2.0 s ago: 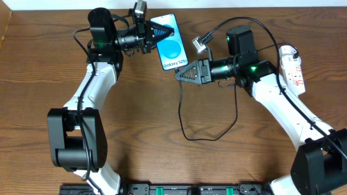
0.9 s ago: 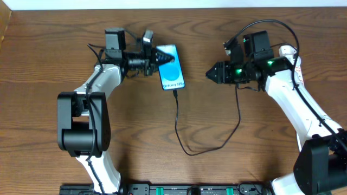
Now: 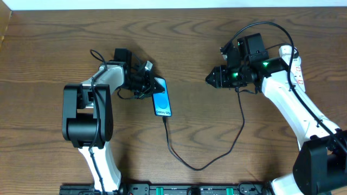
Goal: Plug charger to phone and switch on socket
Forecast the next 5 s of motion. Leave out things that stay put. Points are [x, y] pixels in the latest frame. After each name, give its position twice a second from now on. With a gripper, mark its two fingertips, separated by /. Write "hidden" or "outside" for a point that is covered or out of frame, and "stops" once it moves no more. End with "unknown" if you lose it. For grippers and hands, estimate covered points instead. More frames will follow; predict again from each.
left gripper: [164, 89]/[160, 92] [164, 90]/[160, 93] [164, 88]/[158, 93] [165, 85]/[155, 93] [159, 82]/[151, 90] [147, 74]/[145, 86] [136, 66]/[139, 82] [133, 65]/[137, 81] stops
right gripper: [205, 79]/[206, 81] [206, 81]/[207, 82] [207, 81]/[208, 83] [208, 81]/[208, 83] [209, 81]/[210, 83] [213, 80]/[214, 82] [217, 79]/[218, 81] [243, 75]/[244, 77] [275, 70]/[276, 72] [307, 65]/[308, 67] [301, 67]/[303, 69]

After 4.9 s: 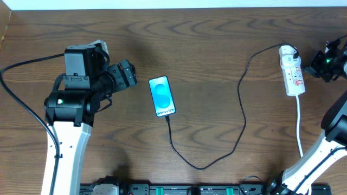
right gripper: [302, 67]/[303, 69] [299, 67]/[300, 68] [298, 67]/[299, 68] [298, 66]/[299, 68] [297, 66]/[298, 68] [301, 64]/[303, 66] [312, 59]/[313, 60] [307, 52]/[309, 56] [246, 46]/[249, 60] [221, 56]/[226, 76] [226, 61]/[234, 80]

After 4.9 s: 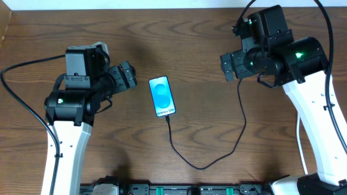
left gripper: [132, 67]/[136, 83] [132, 67]/[136, 83] [132, 67]/[136, 83] [132, 67]/[136, 83] [132, 67]/[136, 83] [119, 68]/[132, 79] [91, 73]/[124, 74] [97, 97]/[127, 95] [99, 105]/[129, 103] [101, 108]/[129, 106] [101, 108]/[130, 107]
right gripper: [222, 57]/[227, 79] [241, 77]/[262, 86] [260, 97]/[296, 94] [255, 106]/[289, 104] stops

